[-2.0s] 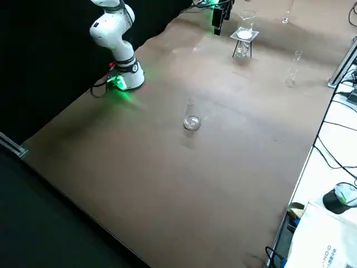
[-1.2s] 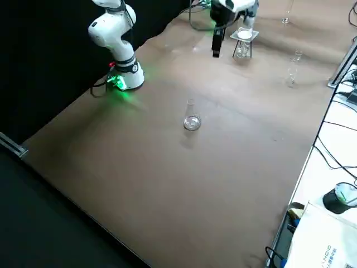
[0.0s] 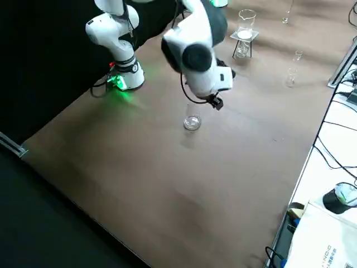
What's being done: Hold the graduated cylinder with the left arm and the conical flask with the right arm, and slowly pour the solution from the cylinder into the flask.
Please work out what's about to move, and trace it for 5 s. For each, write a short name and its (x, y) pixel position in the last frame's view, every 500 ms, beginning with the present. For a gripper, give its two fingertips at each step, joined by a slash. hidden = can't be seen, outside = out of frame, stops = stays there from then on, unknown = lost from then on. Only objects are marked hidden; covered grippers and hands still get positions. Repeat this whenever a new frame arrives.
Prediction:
glass graduated cylinder: (288, 9) (288, 9) (288, 9) (288, 9) (288, 9) (288, 9) (288, 9) (288, 9) (291, 6) (295, 2) hidden
left gripper: (219, 108)/(218, 88) (207, 112)/(195, 98) (202, 112)/(187, 101) (199, 110)/(184, 102) (198, 107)/(183, 101) (198, 105)/(183, 100) (198, 104)/(185, 99) (197, 103)/(187, 99) stops

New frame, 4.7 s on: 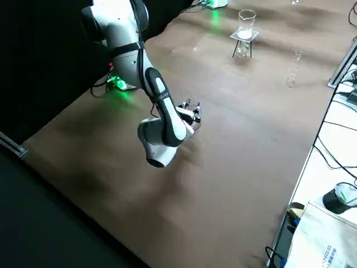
glass conical flask: (192, 117) (192, 117) (192, 117) (193, 118) (199, 110) (204, 103) (207, 91) (209, 76) (213, 63) (218, 51) (223, 45)
glass graduated cylinder: (297, 1) hidden hidden (284, 0) hidden hidden hidden (257, 1) (258, 1) (259, 2) hidden
left gripper: (199, 103)/(189, 99) (199, 104)/(189, 101) (198, 105)/(189, 102) (198, 105)/(189, 102) (204, 97)/(195, 94) (210, 89)/(201, 86) (214, 77)/(206, 73) (217, 62)/(210, 59) (223, 49)/(217, 45) (230, 37)/(225, 33) (235, 31)/(230, 26)

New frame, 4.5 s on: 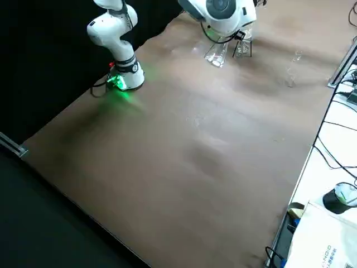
glass conical flask: (218, 52) (223, 45) (228, 39) (232, 32) (232, 23) (232, 15) (232, 8) (232, 6) (232, 4) (233, 5) (234, 7)
left gripper: (229, 37)/(224, 33) (235, 31)/(230, 26) (240, 24)/(236, 20) (245, 18)/(241, 14) outside outside outside outside outside outside outside

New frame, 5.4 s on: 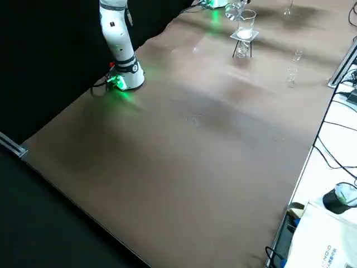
glass conical flask: (235, 9) (237, 10) (239, 11) (239, 12) (240, 11) (240, 10) (241, 11) (241, 13) (241, 17) (244, 23) (248, 29)
glass graduated cylinder: (290, 3) (287, 6) (285, 9) stops
left gripper: (249, 2)/(243, 0) (251, 4)/(244, 1) (251, 6)/(244, 3) (250, 8)/(243, 4) (250, 7)/(243, 4) (251, 7)/(243, 3) (251, 7)/(244, 4) (251, 9)/(244, 5) (253, 12)/(246, 7) (257, 15)/(249, 11) (260, 19)/(253, 15)

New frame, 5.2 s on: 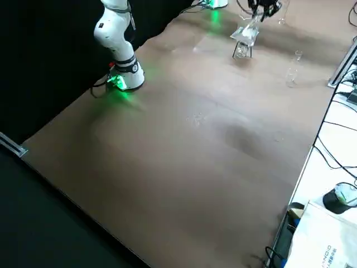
glass conical flask: (249, 32) (236, 62) (222, 89) (208, 111) (202, 114) stops
left gripper: (262, 21)/(254, 16) (246, 50)/(238, 45) (231, 75)/(223, 71) (216, 96)/(206, 92) (210, 99)/(200, 96) (208, 100)/(196, 96) (209, 104)/(193, 97) (216, 101)/(199, 91) (234, 84)/(225, 69) (242, 66)/(240, 48) (239, 47)/(243, 31)

